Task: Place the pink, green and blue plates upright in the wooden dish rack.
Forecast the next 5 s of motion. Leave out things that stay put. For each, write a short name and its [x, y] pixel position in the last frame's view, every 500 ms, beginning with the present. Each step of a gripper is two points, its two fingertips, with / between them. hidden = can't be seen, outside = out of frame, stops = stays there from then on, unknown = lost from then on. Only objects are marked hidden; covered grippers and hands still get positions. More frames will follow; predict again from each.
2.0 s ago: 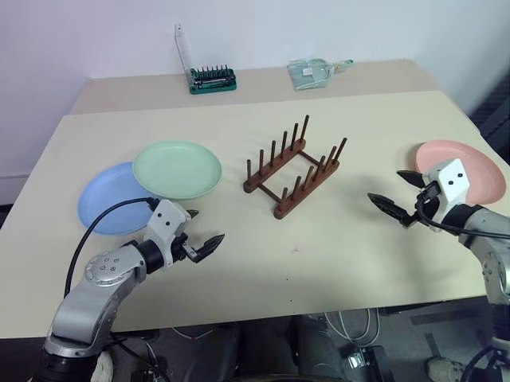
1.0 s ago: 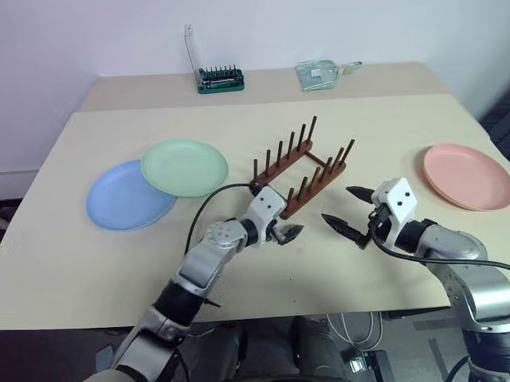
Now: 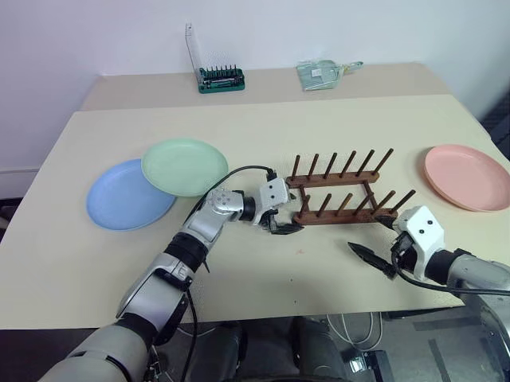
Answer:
wooden dish rack: [344, 191] [341, 190] [338, 164] [335, 162] [332, 162] [332, 162] [332, 162] [332, 162] [334, 162] stops
pink plate: [468, 177] [465, 177] [465, 177] [465, 177] [470, 168] [435, 139] [400, 109] [388, 117] [392, 132] [400, 135] [397, 134]
left gripper: [296, 197]/[304, 228] [310, 236]/[312, 245] [299, 197]/[303, 201] [301, 201]/[307, 209] [296, 203]/[301, 212] [289, 199]/[295, 207] [282, 195]/[288, 203] [280, 193]/[290, 205] [238, 182]/[248, 188] [138, 158]/[137, 135] [147, 189]/[148, 184]
right gripper: [372, 216]/[347, 243] [382, 232]/[380, 235] [378, 196]/[375, 199] [431, 197]/[424, 203] [437, 185]/[430, 193] [422, 148]/[416, 154] [406, 112]/[402, 115] [404, 98]/[395, 101] [385, 98]/[370, 111] [308, 130]/[297, 165] [296, 161]/[286, 192]

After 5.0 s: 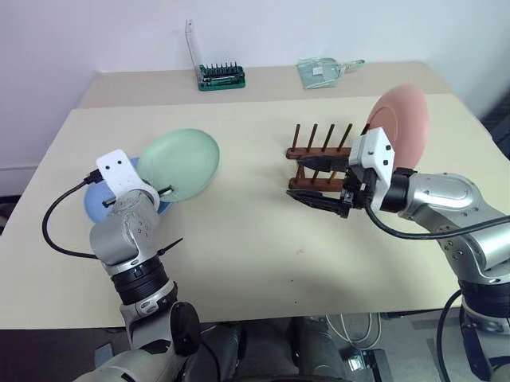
pink plate: [397, 134] [394, 134] [393, 134] [390, 132] [387, 131] [386, 132] [389, 135] [388, 135] [390, 136] [392, 137] [399, 139]
green plate: [178, 165] [210, 135] [238, 122] [261, 116] [320, 80] [345, 89] [360, 75] [359, 103] [350, 131] [351, 134] [357, 136]
left gripper: [147, 189]/[148, 184] [167, 144]/[165, 135] [192, 124]/[190, 117] [146, 77]/[167, 56] [154, 109]/[183, 110] [240, 172]/[260, 192] [240, 177]/[260, 196] [241, 179]/[261, 199] [168, 169]/[202, 176] [75, 170]/[111, 156] [101, 209]/[109, 201]
right gripper: [296, 161]/[286, 192] [288, 133]/[273, 179] [268, 151]/[267, 170] [269, 154]/[272, 162] [324, 104]/[315, 109] [346, 91]/[342, 94] [363, 73]/[359, 75] [360, 97]/[357, 99] [344, 90]/[331, 105] [320, 85]/[299, 118] [279, 134]/[266, 166]

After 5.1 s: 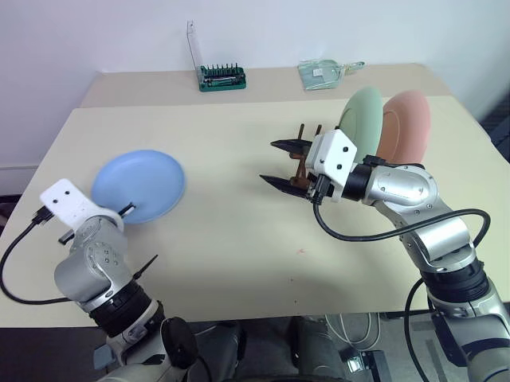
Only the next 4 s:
pink plate: [401, 139] [395, 137] [392, 137] [392, 137] [390, 137] [386, 135] [388, 136] [393, 138] [395, 138]
green plate: [359, 137] [353, 135] [350, 135] [350, 135] [350, 135] [346, 134] [347, 134] [352, 136] [353, 136]
blue plate: [138, 186] [215, 126] [251, 105] [273, 85] [314, 33] [311, 90] [307, 130] [311, 132] [312, 133]
left gripper: [107, 216]/[109, 210] [168, 134]/[166, 127] [199, 109]/[198, 102] [193, 123]/[200, 118] [162, 155]/[191, 155] [197, 158]/[221, 166] [199, 160]/[224, 168] [203, 167]/[226, 176] [206, 187]/[226, 197]
right gripper: [270, 143]/[259, 175] [261, 135]/[251, 182] [248, 146]/[249, 175] [268, 116]/[269, 122] [312, 13]/[307, 14] [315, 60]/[310, 62] [321, 78]/[312, 83] [385, 71]/[357, 89] [419, 178]/[398, 195]

